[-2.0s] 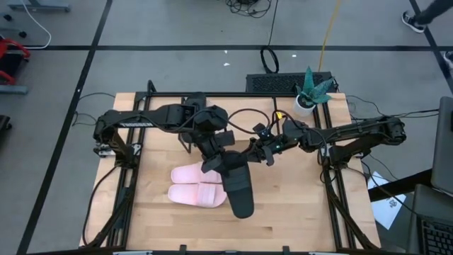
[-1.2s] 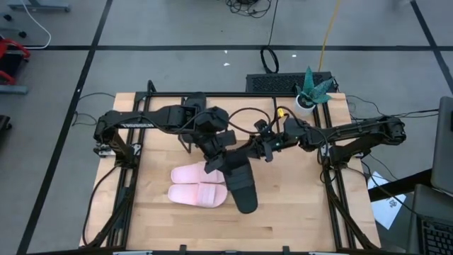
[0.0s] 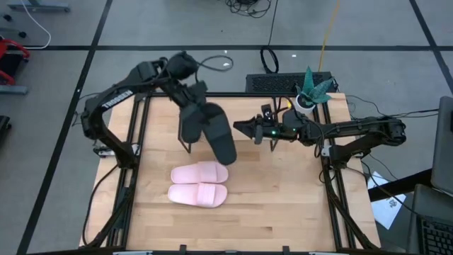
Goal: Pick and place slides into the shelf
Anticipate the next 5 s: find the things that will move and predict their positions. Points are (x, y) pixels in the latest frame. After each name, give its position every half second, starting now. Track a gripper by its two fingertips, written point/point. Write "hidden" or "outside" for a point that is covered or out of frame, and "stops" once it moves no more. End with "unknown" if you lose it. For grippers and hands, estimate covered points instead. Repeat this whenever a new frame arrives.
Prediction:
black slide sandal: (218, 133) (215, 108) (213, 104) (209, 103) stops
robot's left gripper: (209, 125)/(209, 125) (207, 103)/(207, 103) (206, 99)/(206, 99) (199, 98)/(199, 98) stops
robot's right gripper: (233, 125)/(234, 123) (234, 119)/(235, 118) (234, 120)/(235, 118) (233, 131)/(235, 129) (233, 135)/(236, 134) (226, 132)/(228, 132) (225, 126)/(227, 126) (225, 123)/(227, 123) stops

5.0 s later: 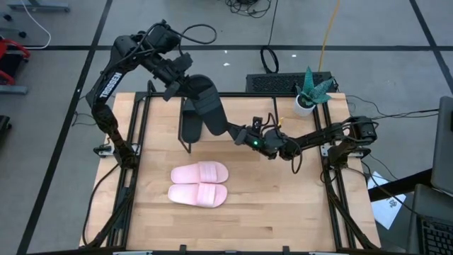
black slide sandal: (208, 104) (205, 104) (209, 104) (213, 101) (220, 101) (232, 101) (214, 106) (213, 115) (215, 117) stops
robot's left gripper: (199, 100)/(199, 100) (199, 99)/(199, 99) (199, 94)/(200, 96) (194, 94)/(194, 96) (182, 88)/(182, 90) (158, 74)/(160, 77) (154, 71)/(156, 74) (146, 62)/(149, 66) (129, 45)/(134, 50) (111, 35)/(116, 39) (111, 35)/(116, 39)
robot's right gripper: (224, 122)/(226, 122) (220, 123)/(221, 123) (224, 124)/(225, 124) (229, 122)/(230, 122) (229, 124)/(230, 124) (241, 127)/(242, 127) (223, 131)/(224, 132) (221, 139)/(221, 140) (222, 139)/(223, 139) stops

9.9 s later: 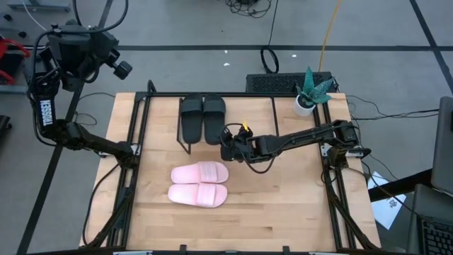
robot's left gripper: (114, 36)/(119, 41) (114, 37)/(119, 41) (114, 37)/(119, 41) (112, 38)/(118, 42) (137, 73)/(138, 78) (141, 106)/(140, 111) (174, 169)/(173, 174) (188, 204)/(188, 209) (192, 190)/(190, 194) (198, 177)/(196, 180) (203, 175)/(201, 177)
robot's right gripper: (219, 137)/(221, 140) (218, 139)/(220, 142) (217, 140)/(220, 144) (210, 160)/(214, 163) (212, 178)/(216, 175) (210, 149)/(216, 144) (234, 129)/(241, 123) (260, 114)/(267, 108) (269, 125)/(276, 118) stops

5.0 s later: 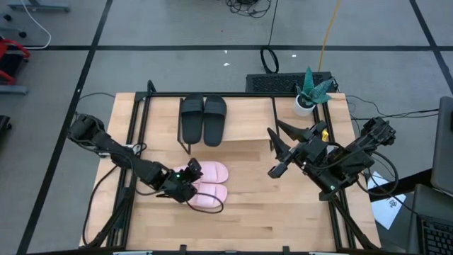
pink slide sandal: (200, 173) (200, 173) (200, 173) (200, 173) (201, 173) (203, 173) (209, 172) (236, 164) (258, 131) (256, 101) (247, 91)
robot's left gripper: (203, 175)/(201, 177) (203, 172)/(201, 175) (202, 170)/(199, 173) (203, 172)/(201, 174) (211, 173)/(208, 175) (208, 173)/(208, 173) (213, 169)/(213, 169) (230, 159)/(230, 159) (253, 125)/(253, 125) (251, 96)/(251, 96) (237, 89)/(237, 89)
robot's right gripper: (269, 127)/(276, 120) (269, 127)/(276, 120) (268, 128)/(275, 121) (267, 129)/(274, 122) (267, 128)/(274, 121) (263, 121)/(270, 115) (260, 117)/(267, 111) (273, 95)/(280, 91) (332, 55)/(339, 51) (344, 48)/(351, 44) (326, 65)/(334, 62)

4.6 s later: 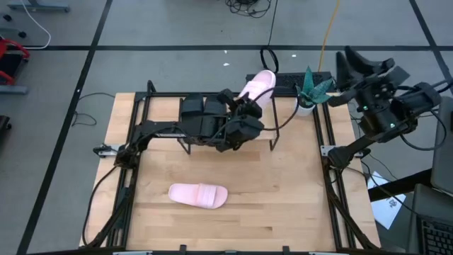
pink slide sandal: (255, 96) (245, 89) (234, 83) (235, 78) (238, 78) (245, 80) (253, 84) (256, 84) (258, 85) stops
robot's left gripper: (249, 94)/(249, 94) (234, 87)/(234, 87) (228, 83)/(228, 83) (226, 74)/(226, 74) (228, 77)/(228, 77) (237, 78)/(237, 78) (246, 81)/(246, 81) (251, 82)/(251, 82) stops
robot's right gripper: (338, 52)/(345, 47) (323, 68)/(331, 65) (299, 96)/(305, 94) (268, 128)/(270, 126) (250, 128)/(250, 125) (249, 127)/(247, 124) (248, 127)/(246, 124) (248, 124)/(247, 122) (248, 122)/(248, 120) stops

